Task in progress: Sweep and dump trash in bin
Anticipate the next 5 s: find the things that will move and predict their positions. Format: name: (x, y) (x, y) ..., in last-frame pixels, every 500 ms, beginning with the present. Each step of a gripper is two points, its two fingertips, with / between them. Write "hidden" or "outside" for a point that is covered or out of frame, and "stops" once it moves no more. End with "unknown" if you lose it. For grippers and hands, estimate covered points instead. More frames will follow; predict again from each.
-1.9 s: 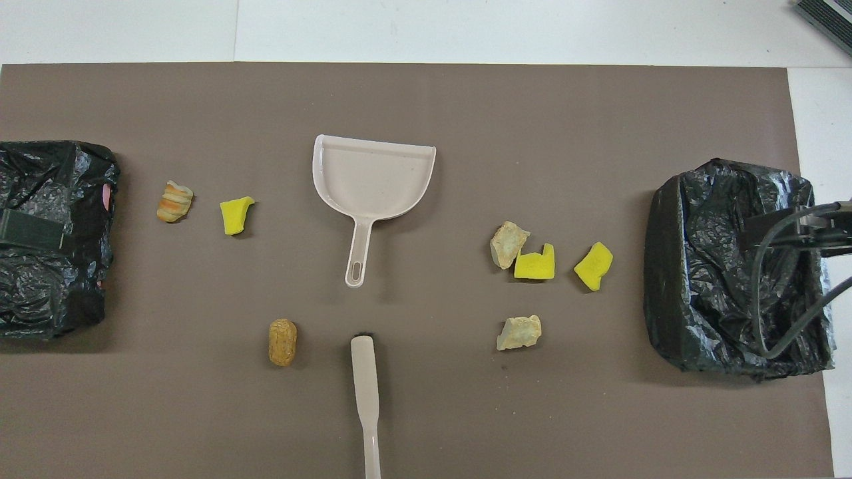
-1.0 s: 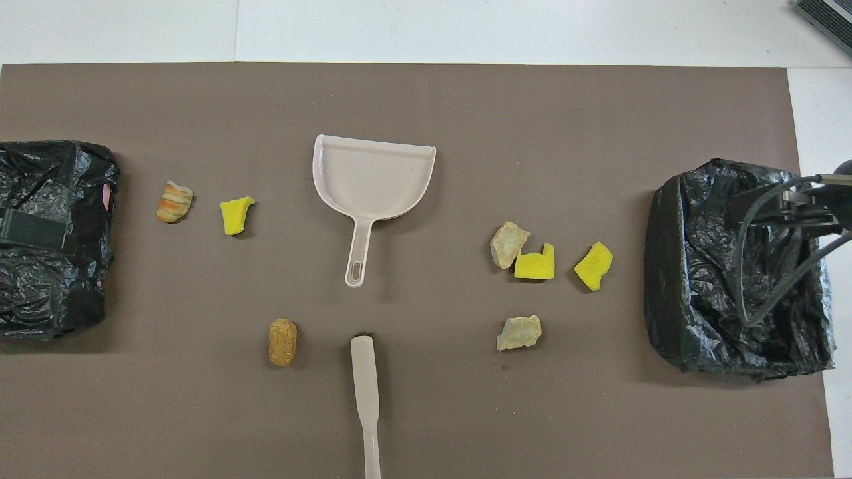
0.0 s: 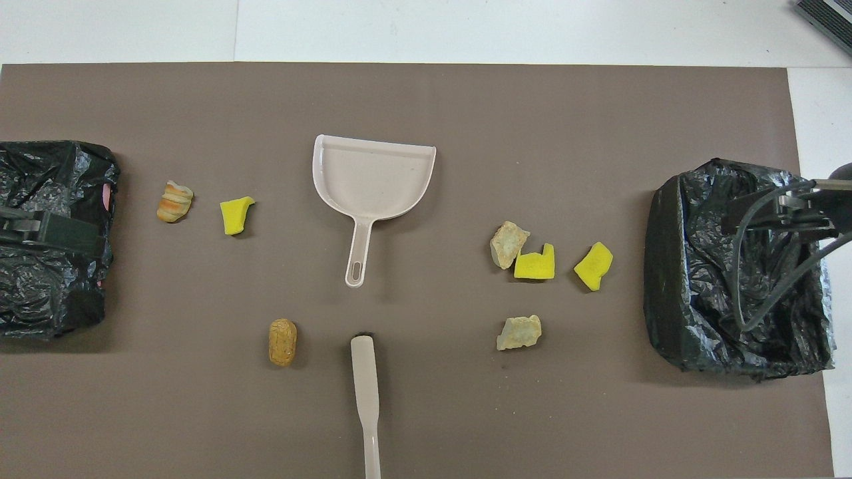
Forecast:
beige hand brush: (369, 418) (369, 418) (369, 418) (369, 418) (369, 418) (367, 418) (355, 422) (322, 407) (258, 358) (170, 258) (138, 235)
brown oval nugget: (282, 342) (282, 342) (282, 342) (282, 342) (282, 342) (282, 342) (282, 342) (278, 341) (243, 336) stops
robot's left gripper: (92, 245)/(12, 240) (233, 301)/(162, 298) (338, 382)/(277, 378) (385, 434)/(331, 429) (394, 462)/(351, 460) (387, 465)/(357, 464) (361, 472)/(346, 472) (316, 434)/(300, 438) (259, 368)/(243, 371) (151, 299)/(134, 297) (97, 254)/(81, 249)
robot's right gripper: (801, 232)/(728, 225) (769, 237)/(696, 235) (724, 251)/(652, 256) (715, 256)/(643, 262) (701, 265)/(630, 272) (701, 266)/(630, 273) (697, 259)/(627, 265) (647, 247)/(583, 253) (501, 246)/(443, 244) (422, 254)/(368, 248) (382, 244)/(333, 241)

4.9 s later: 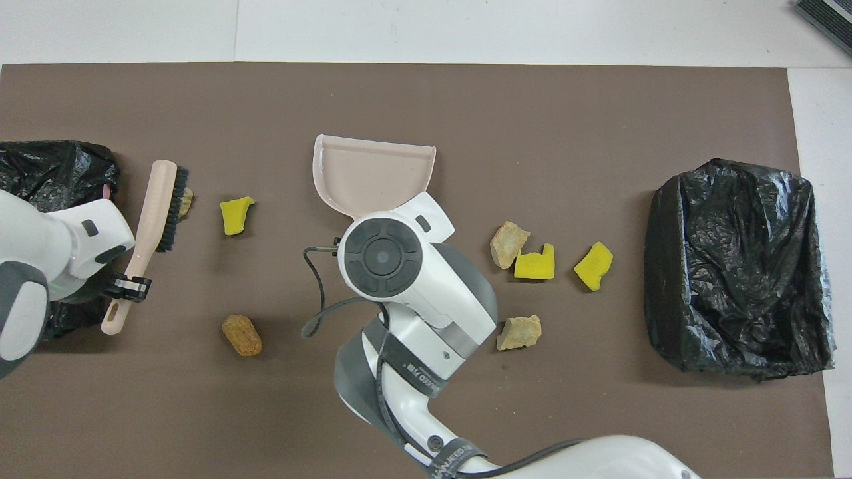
beige dustpan: (371, 193) (371, 193) (371, 193) (375, 193) (379, 202) (372, 242) (394, 269) (401, 275) stops
beige hand brush: (145, 245) (117, 205) (130, 218) (178, 279) (188, 300) (194, 309) (169, 319) (203, 357) (225, 341) (264, 340) (301, 341)
orange-striped bread piece: (174, 202) (174, 202) (174, 202) (220, 255) (233, 275) (252, 287) (252, 287) (252, 287) (257, 286) (295, 288) (332, 288)
yellow sponge piece: (236, 214) (236, 214) (236, 214) (249, 223) (262, 234) (269, 243) (270, 246) (270, 246) (273, 246) (299, 244) (323, 243)
robot's left gripper: (95, 263)/(79, 258) (103, 253)/(88, 248) (138, 294)/(124, 287) (160, 326)/(147, 319) (180, 352)/(167, 345) (175, 349)/(160, 345) (178, 362)/(160, 365) (220, 400)/(204, 405) (243, 371)/(228, 376) (254, 364)/(240, 365) (305, 384)/(291, 381)
robot's right gripper: (385, 245)/(334, 240) (376, 244)/(341, 243) (369, 242)/(352, 242) (390, 241)/(373, 244) (402, 251)/(389, 261) (422, 250)/(417, 266) (449, 248)/(451, 265) (458, 246)/(462, 262) (458, 248)/(462, 265) stops

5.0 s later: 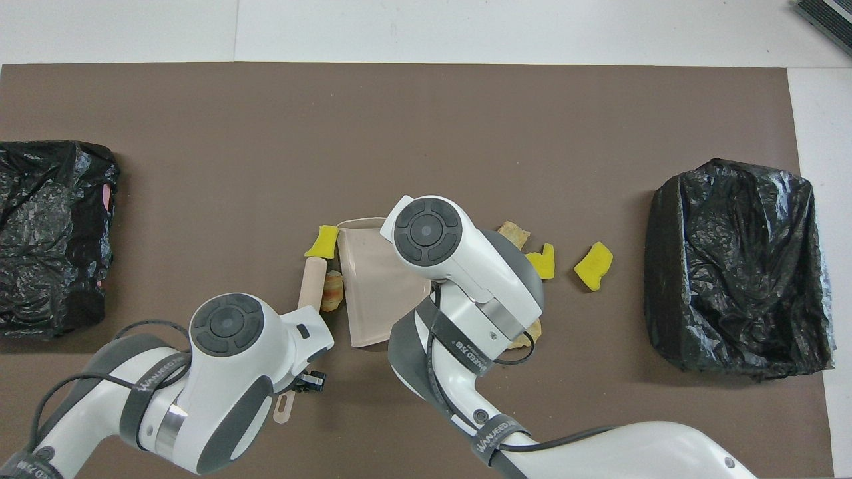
beige dustpan: (398, 279) (396, 279) (395, 279) (395, 279) (395, 279) (395, 279) (395, 279) (395, 279) (395, 279) (395, 279) (440, 254)
beige hand brush: (300, 339) (316, 354) (288, 370) (234, 392) (243, 388) (271, 352) (303, 317) (337, 313) (344, 321) (333, 327) (324, 358)
orange-striped bread piece: (329, 290) (361, 271) (379, 259) (379, 259) (379, 259) (379, 259) (379, 259) (388, 261) (396, 262) (397, 262) (444, 233)
yellow sponge piece: (322, 242) (330, 246) (334, 249) (334, 249) (334, 249) (334, 249) (334, 249) (359, 239) (367, 239) (366, 239) (409, 212)
brown oval nugget: hidden hidden hidden hidden (267, 335) (279, 327) (314, 286) (358, 268) (370, 271) (371, 271) (413, 245)
robot's left gripper: (297, 382)/(283, 379) (341, 393)/(326, 390) (296, 413)/(279, 414) (241, 436)/(224, 443) (270, 417)/(256, 426) (312, 369)/(300, 378) (345, 341)/(332, 348) (356, 352)/(342, 354) (354, 365)/(339, 366) (330, 377)/(314, 378) (331, 398)/(315, 399)
robot's right gripper: (455, 252)/(458, 268) (454, 253)/(457, 269) (454, 253)/(457, 269) (454, 253)/(457, 269) (454, 253)/(457, 269) (454, 253)/(457, 269) (454, 254)/(457, 270) (454, 254)/(457, 270) (455, 254)/(457, 270) (463, 247)/(466, 263) (509, 227)/(512, 244)

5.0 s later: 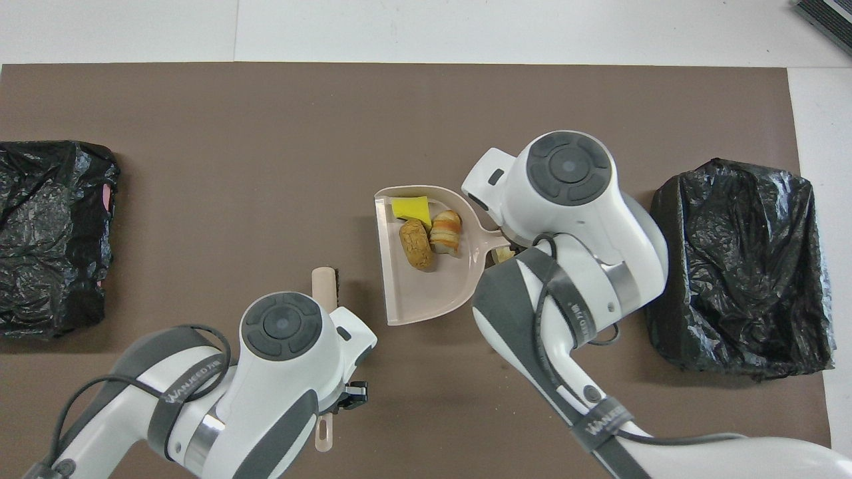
beige dustpan: (442, 253) (504, 233) (569, 222) (694, 219) (788, 236) (814, 259) (826, 273) (822, 275) (818, 276) (797, 264) (736, 229)
beige hand brush: (324, 359) (358, 408) (362, 420) (369, 427) stops
orange-striped bread piece: (446, 232) (507, 210) (573, 204) (696, 205) (788, 221) (810, 244) (806, 258) (754, 262) (704, 263) (702, 263) hidden
yellow sponge piece: (411, 210) (470, 186) (535, 174) (660, 170) (753, 187) (781, 212) (782, 225) (756, 230) (747, 237) (745, 238) hidden
brown oval nugget: (415, 243) (476, 224) (539, 213) (660, 210) (748, 226) (760, 250) (740, 277) (708, 301) (706, 309) stops
robot's left gripper: (332, 401)/(316, 402) (366, 467)/(350, 467) (371, 477)/(355, 478) outside outside (388, 474)/(358, 474) (384, 371)/(330, 372) (298, 252)/(239, 249) (178, 219)/(105, 214) (114, 238)/(33, 230) (97, 241)/(17, 235)
robot's right gripper: (512, 226)/(515, 244) (599, 199)/(604, 218) (694, 196)/(698, 217) (835, 200)/(836, 222) outside outside outside outside outside outside (790, 269)/(773, 282)

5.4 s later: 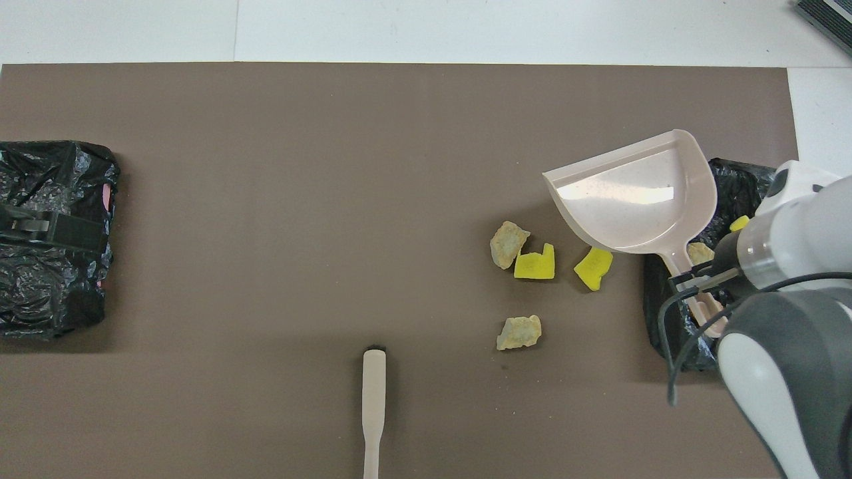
beige dustpan: (642, 206) (559, 224) (470, 227) (400, 218) (378, 215) stops
robot's left gripper: (94, 241)/(13, 235) (88, 241)/(7, 235) (87, 241)/(5, 236) (84, 241)/(2, 237) (91, 243)/(10, 237) (100, 244)/(19, 237) (100, 244)/(19, 237) (100, 243)/(19, 236) (116, 199)/(37, 191) (258, 175)/(192, 163) (351, 201)/(297, 192)
robot's right gripper: (699, 275)/(679, 283) (577, 296)/(557, 299) (468, 306)/(448, 307) (400, 286)/(380, 286) (382, 281)/(365, 281) (381, 273)/(364, 272) (390, 268)/(339, 267) (393, 327)/(337, 326) (397, 416)/(340, 409) (397, 467)/(343, 459) (401, 466)/(355, 459)

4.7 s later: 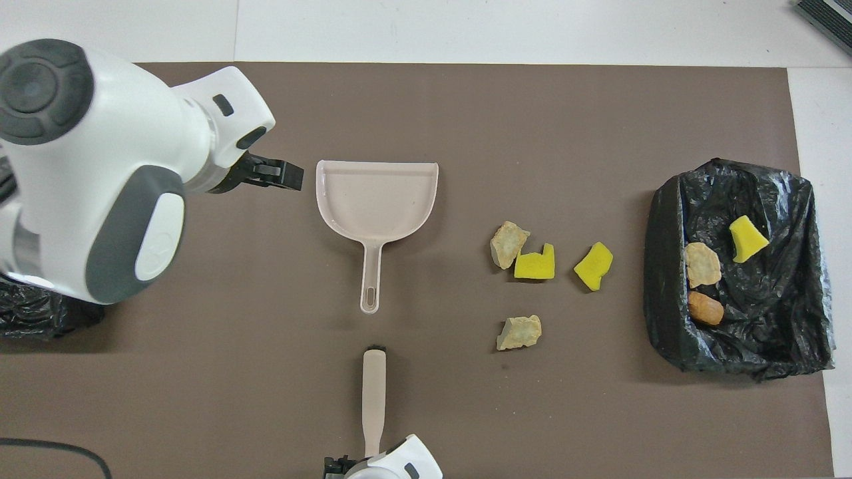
beige dustpan: (375, 218) (375, 218) (375, 218) (375, 218) (375, 218) (375, 218) (375, 217) (379, 203) (375, 215) (365, 241) (360, 266)
beige hand brush: (373, 427) (373, 427) (374, 427) (382, 428) (415, 432) (462, 420) (527, 388) (585, 334) (621, 300) (650, 278) (620, 281)
robot's left gripper: (291, 178)/(229, 168) (360, 215)/(307, 206) (381, 244)/(331, 238) (379, 251)/(330, 246) (383, 258)/(337, 252) (385, 262)/(340, 256) (384, 260)/(360, 257) (370, 254)/(354, 249) (346, 265)/(332, 255) (320, 278)/(311, 264) (308, 296)/(301, 280)
robot's right gripper: (401, 469)/(348, 462) (402, 465)/(357, 458) (395, 462)/(365, 459) (387, 461)/(373, 459) (421, 465)/(407, 463) (482, 447)/(465, 446) (538, 418)/(522, 418) (598, 364)/(582, 365) (647, 326)/(632, 328) (668, 309)/(654, 311) (632, 313)/(618, 315)

